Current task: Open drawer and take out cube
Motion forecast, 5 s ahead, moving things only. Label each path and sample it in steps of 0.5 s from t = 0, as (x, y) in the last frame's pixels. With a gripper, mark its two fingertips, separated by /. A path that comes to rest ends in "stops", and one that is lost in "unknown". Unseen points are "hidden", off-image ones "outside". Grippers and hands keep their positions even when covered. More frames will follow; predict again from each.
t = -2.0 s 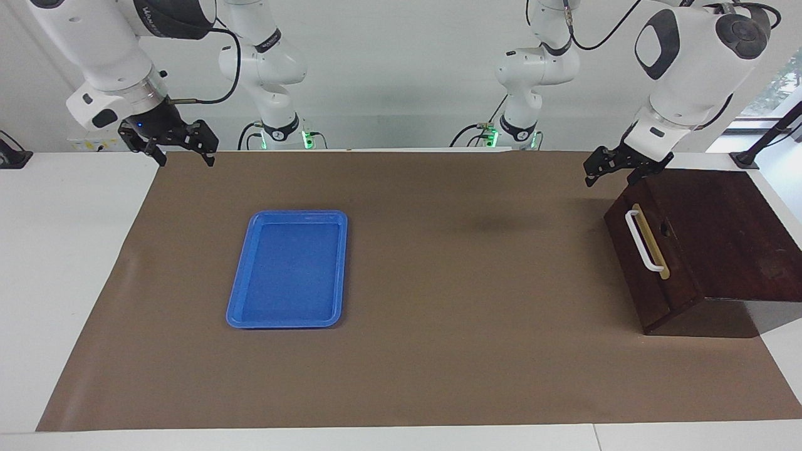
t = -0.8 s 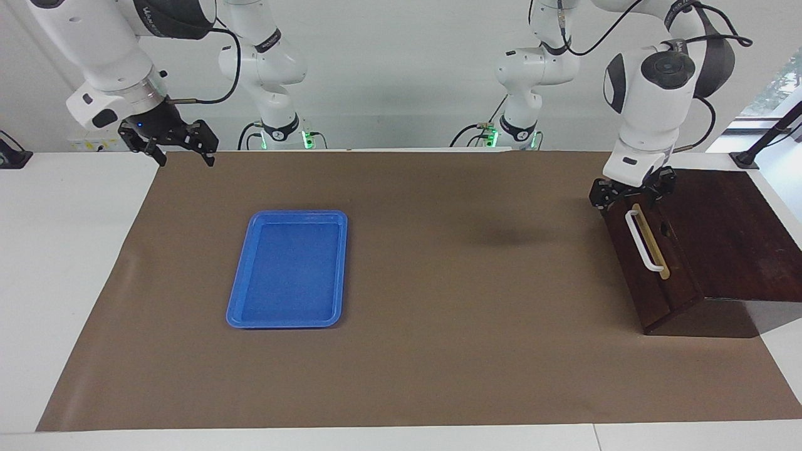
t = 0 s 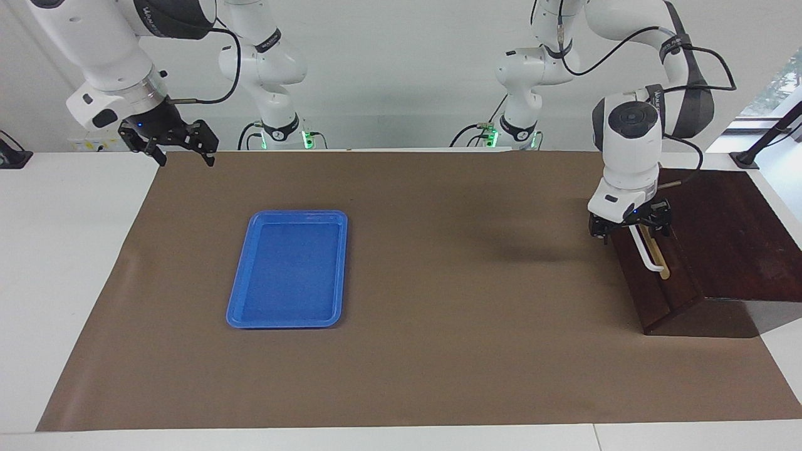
wooden drawer with white handle: (689, 246) (689, 246) (689, 246) (681, 246) (665, 245) (649, 244) stops
robot's left gripper: (608, 249)/(650, 243) (615, 254)/(656, 247) (608, 256)/(648, 249) (596, 256)/(636, 250) (568, 252)/(608, 248) (550, 247)/(589, 245) (551, 241)/(592, 237) (628, 226)/(653, 205) (656, 246)/(650, 215) (657, 250)/(647, 218) (659, 251)/(645, 219)

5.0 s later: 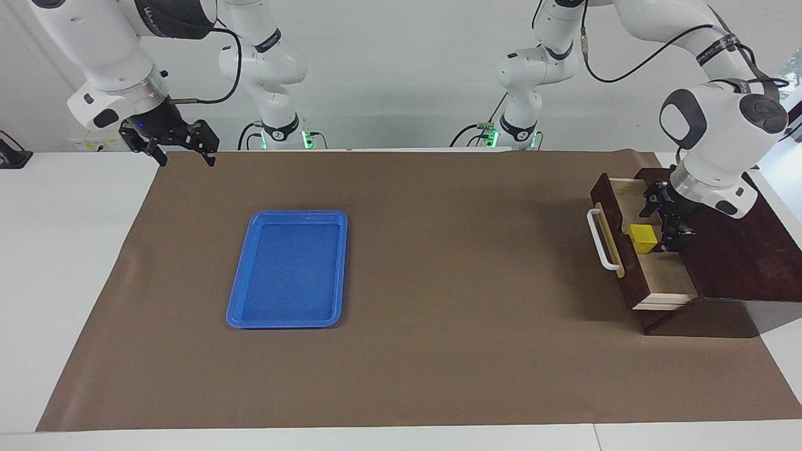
yellow cube: (643, 238) (643, 238) (643, 238) (643, 238) (643, 238) (647, 234) (641, 219) (610, 213) (536, 213) (512, 220) (496, 225)
robot's left gripper: (659, 250)/(645, 218) (658, 254)/(643, 222) (659, 253)/(644, 222) (657, 253)/(644, 225) (653, 250)/(645, 232) (657, 248)/(648, 230) (674, 226)/(664, 207) (601, 223)/(594, 203) (546, 225)/(541, 206) (518, 234)/(511, 216) (508, 238)/(502, 220)
robot's right gripper: (166, 162)/(210, 163) (166, 162)/(211, 163) (167, 162)/(211, 162) (169, 162)/(212, 163) (183, 163)/(222, 170) (226, 168)/(253, 183) (280, 181)/(295, 204) (339, 201)/(347, 229) (373, 208)/(379, 237) (413, 215)/(413, 245) (448, 221)/(449, 251)

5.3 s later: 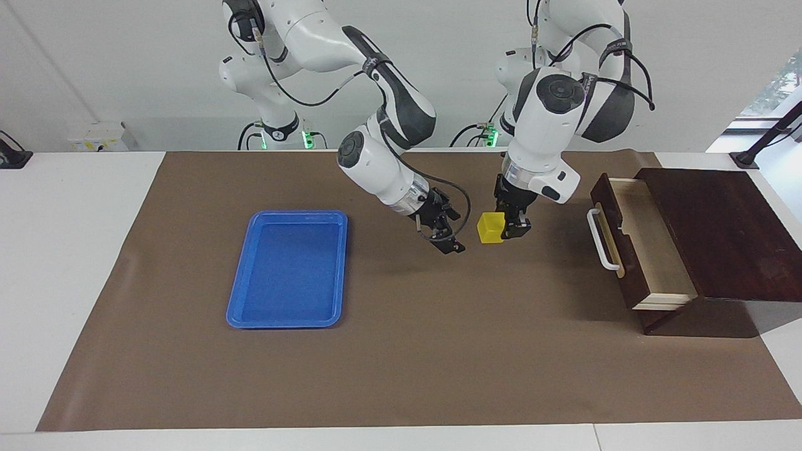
yellow cube: (491, 227) (491, 227) (491, 227) (491, 227) (491, 227) (489, 227) (490, 228) (473, 238) (443, 251) (317, 258) (298, 249)
robot's left gripper: (506, 238)/(499, 219) (505, 238)/(499, 220) (505, 239)/(498, 220) (504, 239)/(498, 221) (504, 239)/(498, 221) (502, 239)/(496, 221) (503, 241)/(496, 219) (512, 244)/(500, 213) (567, 252)/(555, 220) (621, 255)/(612, 222) (639, 253)/(632, 221)
robot's right gripper: (457, 221)/(461, 250) (470, 221)/(477, 250) (476, 218)/(483, 248) (481, 214)/(488, 244) (482, 214)/(489, 243) (483, 225)/(487, 243) (483, 226)/(487, 244) (474, 232)/(477, 251) (390, 259)/(389, 281) (312, 252)/(309, 274) (295, 243)/(294, 261)

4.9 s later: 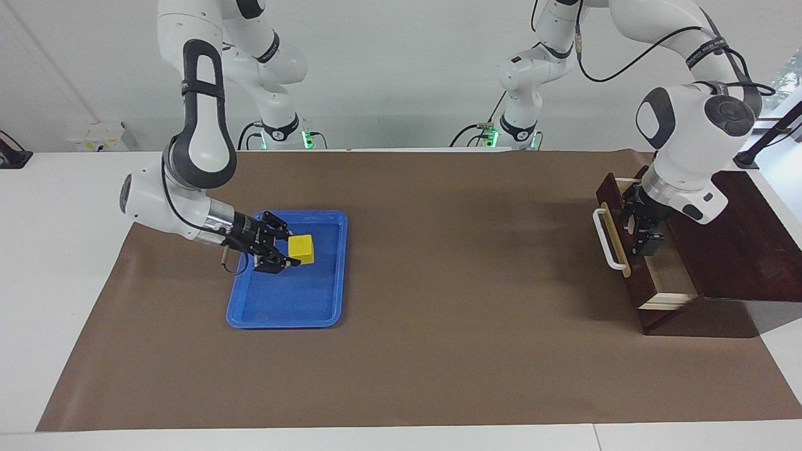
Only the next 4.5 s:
wooden drawer with white handle: (655, 244) (668, 245) (677, 246) (677, 246) (679, 246) (688, 246) stops
yellow cube: (301, 249) (289, 246) (304, 245) (320, 241) (319, 238) (322, 238) stops
robot's left gripper: (633, 254)/(625, 221) (665, 248)/(659, 216) (666, 245)/(660, 213) (644, 243)/(634, 212) (642, 243)/(632, 212) (659, 240)/(650, 209) (663, 234)/(658, 203) (648, 204)/(668, 183) (608, 181)/(643, 174) (589, 176)/(627, 172)
robot's right gripper: (299, 244)/(298, 263) (287, 241)/(286, 260) (304, 242)/(304, 259) (320, 238)/(320, 254) (319, 234)/(319, 250) (324, 235)/(323, 251) (324, 233)/(323, 251) (321, 228)/(319, 255) (286, 218)/(288, 244) (217, 216)/(242, 231)

